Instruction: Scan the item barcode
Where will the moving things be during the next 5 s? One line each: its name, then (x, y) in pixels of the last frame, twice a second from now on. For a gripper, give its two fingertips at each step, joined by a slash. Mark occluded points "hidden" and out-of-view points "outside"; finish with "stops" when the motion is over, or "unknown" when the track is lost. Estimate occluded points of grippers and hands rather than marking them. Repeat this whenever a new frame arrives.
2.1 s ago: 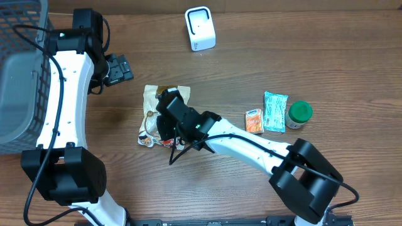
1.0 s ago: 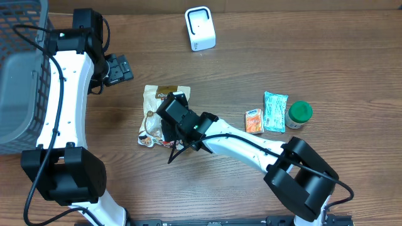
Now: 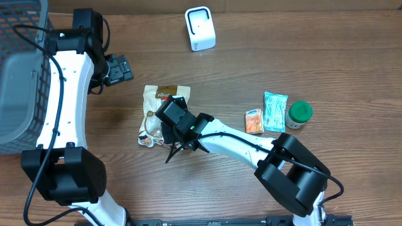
red stick packet: (172, 118) (172, 118) (172, 118) (172, 118) (171, 124) (175, 124) (212, 98) (214, 97) (216, 97) (222, 83) (229, 62)
robot's right gripper: (167, 130)/(176, 128) (166, 131)/(175, 129) (170, 132)/(175, 131) (172, 131)/(172, 131) (188, 138)/(188, 138) (193, 137)/(193, 137) (213, 108)/(213, 108) (217, 107)/(217, 107) (219, 106)/(219, 106) (220, 105)/(220, 105) (228, 96)/(228, 96)

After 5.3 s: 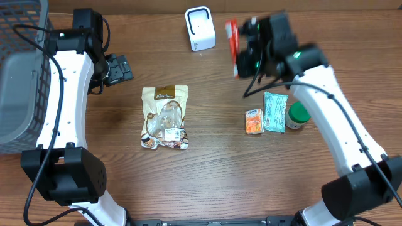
red stick packet: (234, 48) (240, 1) hidden hidden (217, 30) (215, 31) (215, 44) (247, 73) (258, 95) (257, 102) (257, 102)
robot's right gripper: (239, 64)/(239, 64) (246, 9)/(246, 9) (238, 17)/(238, 17) (227, 28)/(227, 28) (226, 38)/(226, 38) (222, 40)/(222, 40) (222, 53)/(222, 53) (258, 76)/(258, 76) (258, 110)/(270, 109) (223, 107)/(238, 106) (184, 106)/(202, 105)

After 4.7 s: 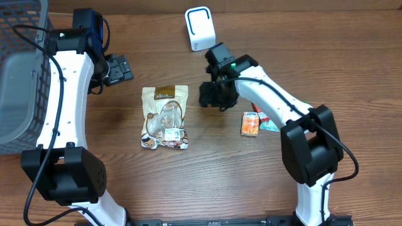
beige snack pouch with clear window: (165, 117) (165, 117) (166, 118) (168, 118) (179, 120) (180, 124) (182, 124) (182, 125) (184, 125) (185, 130) (184, 133)
robot's left gripper: (96, 91)/(127, 78) (98, 80)/(128, 67) (138, 99)/(138, 99) (166, 112)/(167, 112) (179, 107)/(179, 107) (164, 126)/(164, 126) (160, 134)/(162, 133) (158, 124)/(160, 123) (147, 133)/(162, 129) (154, 144)/(166, 140) (151, 143)/(165, 139)
robot's right gripper: (200, 104)/(215, 105) (183, 106)/(203, 105) (180, 106)/(207, 105) (181, 107)/(208, 106) (197, 100)/(224, 104) (191, 100)/(217, 101) (184, 105)/(210, 101) (189, 112)/(216, 108) (189, 111)/(216, 107) (191, 117)/(218, 113) (192, 120)/(218, 116)

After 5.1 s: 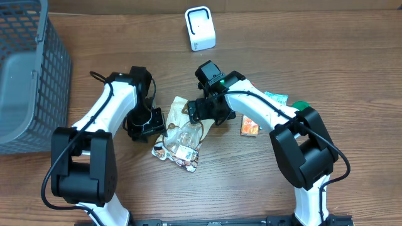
beige snack pouch with clear window: (184, 133) (184, 133) (183, 132) (183, 132) (183, 132) (186, 123) (187, 119) (189, 118) (188, 118) (187, 118) (184, 118)
robot's left gripper: (150, 141)/(166, 136) (153, 137)/(177, 128) (146, 138)/(169, 131) (160, 161)/(162, 161) (162, 166)/(163, 166) (155, 150)/(159, 148) (142, 140)/(152, 135) (149, 129)/(161, 124) (156, 130)/(168, 123) stops
robot's right gripper: (192, 120)/(218, 116) (190, 119)/(216, 116) (197, 100)/(221, 105) (199, 102)/(223, 107) (201, 103)/(226, 108) (203, 107)/(228, 112) (197, 111)/(222, 115) (197, 109)/(223, 109) (198, 112)/(223, 110) (191, 118)/(207, 118) (190, 118)/(205, 118)

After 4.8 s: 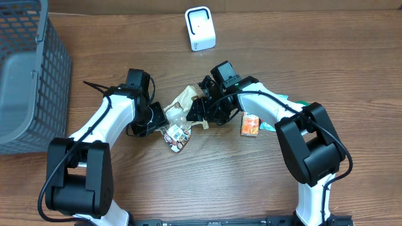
beige snack pouch with clear window: (183, 118) (185, 118) (182, 120) (180, 124) (181, 124) (183, 110) (185, 14) hidden (196, 2) (199, 4) (198, 12)
robot's left gripper: (155, 130)/(167, 124) (155, 130)/(167, 124) (154, 130)/(167, 124) (145, 129)/(160, 123) (117, 97)/(146, 87) (112, 97)/(141, 89) stops
robot's right gripper: (188, 119)/(201, 120) (192, 108)/(212, 105) (185, 120)/(198, 117) (193, 120)/(198, 119) (193, 121)/(198, 121) (198, 106)/(202, 105) (214, 14)/(221, 8) outside (202, 4)/(207, 0) (210, 10)/(214, 6) (205, 23)/(208, 19)

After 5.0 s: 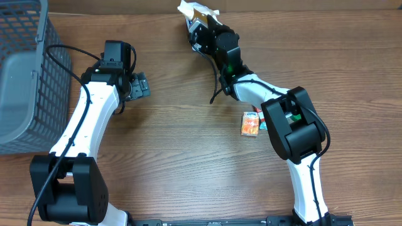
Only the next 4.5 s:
beige snack pouch with clear window: (198, 12) (193, 11) (189, 11) (187, 18) (197, 53) (207, 88) (215, 116) stops
robot's right gripper: (205, 23)/(208, 19) (189, 35)/(192, 31) (195, 27)/(200, 23) (199, 20)/(204, 17) (222, 44)/(228, 41) (223, 107)/(249, 100) (227, 107)/(255, 100) stops

